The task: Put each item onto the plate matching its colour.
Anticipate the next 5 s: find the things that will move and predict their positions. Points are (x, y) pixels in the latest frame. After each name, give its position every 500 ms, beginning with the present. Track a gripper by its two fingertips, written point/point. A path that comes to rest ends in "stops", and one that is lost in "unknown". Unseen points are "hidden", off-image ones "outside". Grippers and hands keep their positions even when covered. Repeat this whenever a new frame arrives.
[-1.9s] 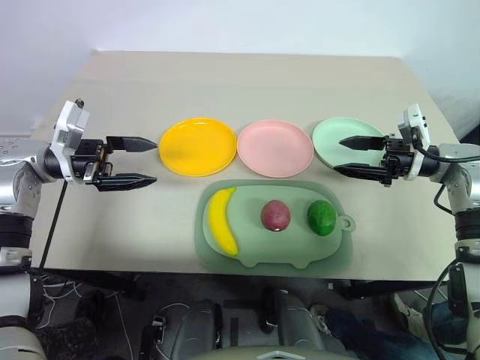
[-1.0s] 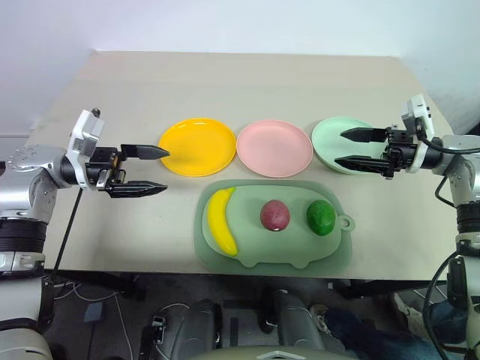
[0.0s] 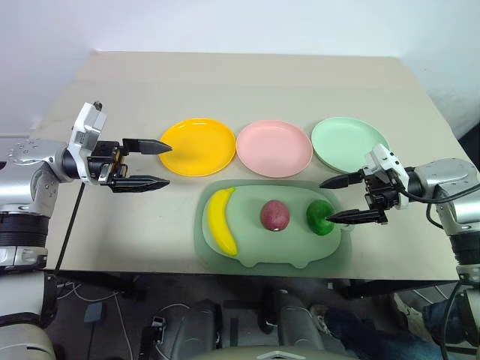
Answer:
green lime: (322, 218) (322, 218) (323, 218) (323, 218) (323, 213) (323, 210) (331, 153) (346, 144) (350, 145) stops
right gripper: (319, 187)/(325, 219) (312, 193)/(319, 227) (307, 200)/(316, 235) (310, 202)/(319, 236) (310, 197)/(317, 230) (310, 195)/(314, 226) (327, 141)/(316, 164) (346, 134)/(330, 149) (328, 147)/(316, 165) (302, 160)/(294, 185) (275, 174)/(272, 205)

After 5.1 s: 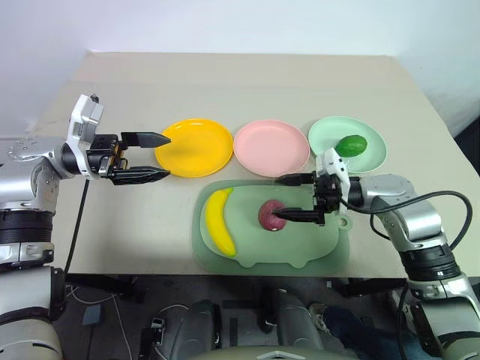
reddish-purple passion fruit: (273, 215) (273, 216) (274, 198) (276, 151) (279, 153) stops
left gripper: (172, 140)/(171, 173) (172, 140)/(171, 173) (172, 140)/(171, 173) (171, 140)/(170, 173) (169, 140)/(169, 172) (169, 139)/(170, 172) (178, 142)/(177, 174) (194, 192)/(188, 220) (196, 195)/(203, 212) (205, 200)/(220, 210) (208, 202)/(222, 209)
right gripper: (274, 180)/(271, 212) (267, 194)/(266, 227) (268, 183)/(264, 213) (277, 137)/(263, 162) (282, 137)/(266, 158) (299, 110)/(282, 130) (322, 166)/(322, 196) (328, 167)/(326, 197) (321, 166)/(319, 195) (317, 165)/(314, 194) (316, 164)/(312, 192)

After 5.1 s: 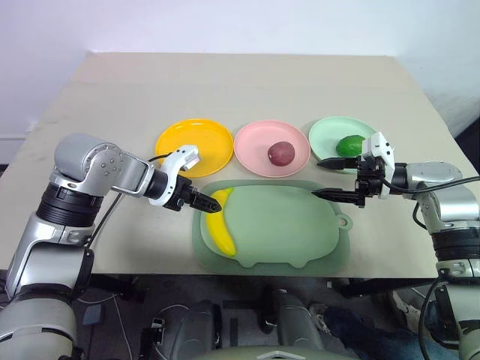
yellow banana: (217, 222) (217, 222) (212, 212) (197, 187) (182, 162) (183, 149) (186, 147) (188, 150) stops
left gripper: (208, 202)/(222, 209) (210, 206)/(224, 212) (205, 198)/(217, 203) (192, 176)/(204, 178) (179, 155)/(190, 153) (180, 144)/(189, 139) (178, 141)/(195, 131) (185, 131)/(206, 131) (195, 124)/(211, 143) (201, 156)/(208, 191) (194, 164)/(201, 198)
right gripper: (316, 164)/(311, 192) (316, 165)/(311, 194) (316, 166)/(310, 195) (316, 166)/(310, 195) (316, 166)/(310, 194) (314, 165)/(308, 193) (314, 166)/(307, 193) (313, 163)/(306, 191) (311, 158)/(303, 185) (309, 152)/(301, 178) (307, 152)/(301, 178)

